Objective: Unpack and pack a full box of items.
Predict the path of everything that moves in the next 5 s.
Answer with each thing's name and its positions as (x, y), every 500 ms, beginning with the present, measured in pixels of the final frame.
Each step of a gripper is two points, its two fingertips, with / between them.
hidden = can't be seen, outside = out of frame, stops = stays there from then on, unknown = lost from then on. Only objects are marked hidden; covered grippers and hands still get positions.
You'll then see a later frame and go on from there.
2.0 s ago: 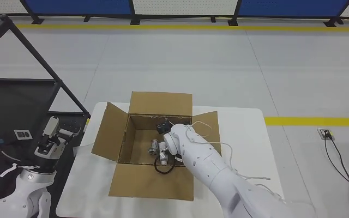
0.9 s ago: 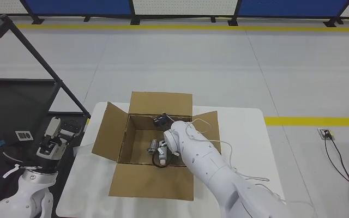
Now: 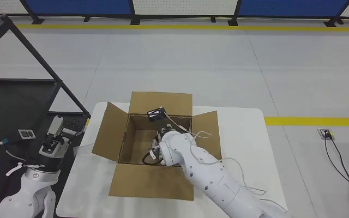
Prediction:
silver metal cylinder: hidden hidden (198, 127) (234, 135) (247, 144) (248, 147) (249, 149) (249, 149) hidden (249, 149) (249, 149)
robot's left gripper: (77, 121)/(58, 118) (76, 121)/(56, 118) (76, 121)/(56, 118) (76, 121)/(56, 118) (76, 121)/(56, 118) (76, 121)/(56, 118) (76, 121)/(56, 118) (76, 121)/(56, 118) (74, 122)/(54, 118) (66, 122)/(45, 117) (66, 122)/(45, 117)
robot's right gripper: (159, 132)/(167, 129) (158, 132)/(166, 130) (170, 124)/(179, 122) (232, 131)/(241, 134) (245, 141)/(253, 145) (247, 146)/(255, 149) (245, 145)/(256, 150) (243, 131)/(273, 144) (220, 119)/(260, 127) (163, 131)/(195, 121) (157, 146)/(185, 136)

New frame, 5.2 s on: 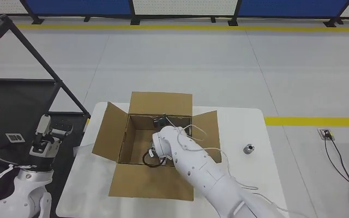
robot's right gripper: (157, 148)/(185, 139) (156, 149)/(184, 142) (153, 148)/(181, 141) (152, 158)/(179, 147) (156, 162)/(182, 150) (168, 156)/(180, 151) (163, 151)/(189, 140) (163, 151)/(188, 139) (162, 155)/(184, 141) (168, 150)/(173, 146) (159, 142)/(164, 138)

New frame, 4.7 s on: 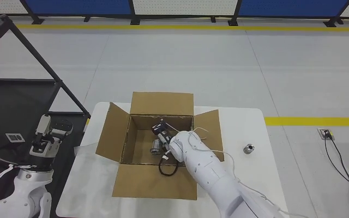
white plastic bottle: hidden hidden hidden (178, 137) (240, 135) (242, 155) (237, 154) (234, 156) (232, 158) stops
robot's right gripper: (165, 146)/(170, 142) (158, 140)/(163, 137) (161, 142)/(166, 138) (162, 135)/(168, 131) (231, 137)/(238, 137) (236, 159)/(242, 160) (233, 156)/(238, 157) (229, 157)/(239, 159) (228, 157)/(242, 159) (231, 149)/(257, 152) (207, 135)/(245, 129)

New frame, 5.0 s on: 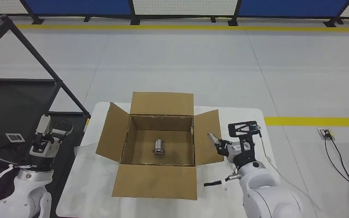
flanged metal cylinder: (159, 147) (159, 147) (159, 147) (159, 147) (159, 147) (161, 146) (162, 146) (164, 147) (166, 147) hidden hidden
robot's right gripper: (207, 135)/(245, 129) (154, 135)/(185, 121) (146, 141)/(175, 135) (146, 144)/(174, 137) (146, 149)/(174, 145) (156, 149)/(167, 148) (158, 150)/(168, 149) (160, 150)/(170, 148) (164, 155)/(174, 151) (159, 155)/(186, 147) (160, 153)/(181, 146)

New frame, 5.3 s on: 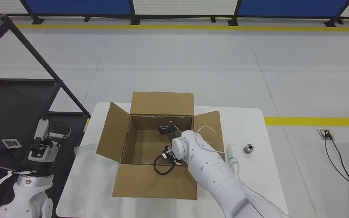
flanged metal cylinder: hidden hidden (164, 143) (179, 144) (196, 141) (235, 158) (250, 165) (249, 165) (246, 165) (244, 165) (243, 165)
robot's left gripper: (63, 125)/(43, 121) (63, 124)/(44, 120) (67, 122)/(48, 118) (65, 123)/(46, 119) (74, 123)/(57, 118) (84, 120)/(71, 115) (84, 120)/(72, 115) (83, 120)/(71, 115) stops
robot's right gripper: (161, 154)/(180, 148) (158, 144)/(167, 141) (160, 147)/(170, 143) (161, 148)/(171, 143) (187, 143)/(198, 139) (244, 161)/(253, 164) (245, 162)/(253, 166) (246, 162)/(254, 166) (243, 162)/(254, 167) (239, 161)/(257, 169) (241, 154)/(259, 163)

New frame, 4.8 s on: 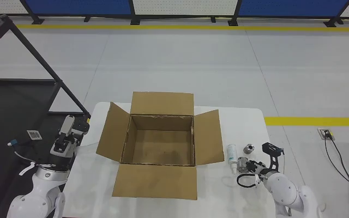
robot's left gripper: (82, 122)/(70, 117) (79, 121)/(64, 117) (77, 120)/(60, 116) (75, 121)/(59, 117) (74, 122)/(57, 118) (73, 123)/(56, 119) (73, 123)/(56, 120) (73, 123)/(55, 119) (74, 122)/(57, 118) (78, 121)/(63, 117) (76, 121)/(61, 116)
robot's right gripper: (240, 158)/(260, 167) (240, 150)/(259, 158) (220, 156)/(231, 153) (217, 150)/(222, 150) (214, 149)/(219, 150) (211, 150)/(216, 150) (211, 150)/(212, 150) (208, 149)/(212, 149) (236, 149)/(257, 156) (233, 158)/(261, 167) (233, 160)/(259, 167)

